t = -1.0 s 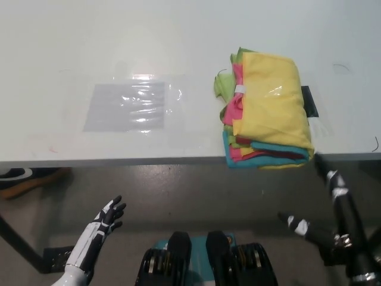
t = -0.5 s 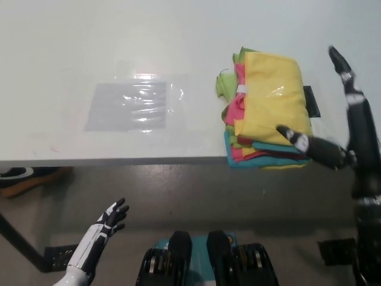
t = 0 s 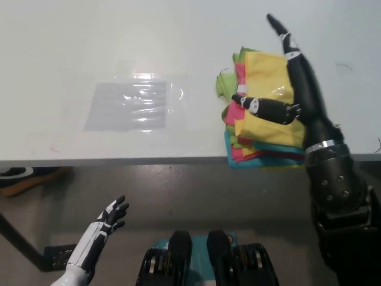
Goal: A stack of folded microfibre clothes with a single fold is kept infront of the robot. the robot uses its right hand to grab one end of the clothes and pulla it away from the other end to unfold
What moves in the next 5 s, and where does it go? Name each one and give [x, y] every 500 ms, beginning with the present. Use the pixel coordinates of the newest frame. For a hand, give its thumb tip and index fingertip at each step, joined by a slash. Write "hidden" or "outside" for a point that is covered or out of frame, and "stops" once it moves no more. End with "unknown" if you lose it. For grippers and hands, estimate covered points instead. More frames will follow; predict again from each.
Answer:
stack of colourful microfibre cloths: [266, 111] [266, 111] [267, 111] [270, 111] [271, 113] [281, 115] [301, 117] [306, 120] [307, 122] stops
left robot hand: [124, 222]/[124, 197] [125, 222]/[125, 195] [126, 223]/[126, 197] [127, 224]/[128, 198] [128, 220]/[130, 195] [129, 216]/[131, 193] [131, 212]/[130, 196] [133, 217]/[129, 200] [136, 220]/[128, 202] [131, 222]/[127, 201] [123, 230]/[125, 205]
right robot hand: [232, 97]/[268, 14] [226, 119]/[253, 49] [232, 135]/[253, 79] [249, 128]/[265, 91] [275, 104]/[284, 92] [305, 103]/[315, 91] [355, 111]/[371, 100] [369, 106]/[380, 97] outside outside [335, 170]/[364, 132]

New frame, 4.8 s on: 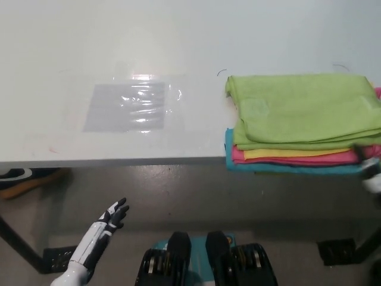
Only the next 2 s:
left robot hand: [123, 224]/[125, 199] [122, 239]/[124, 214] [123, 244]/[124, 219] [124, 237]/[125, 212] [124, 236]/[126, 211]
right robot hand: [355, 145]/[380, 113] [304, 207]/[338, 161] [271, 245]/[305, 190] [264, 248]/[292, 192] [262, 251]/[287, 194]

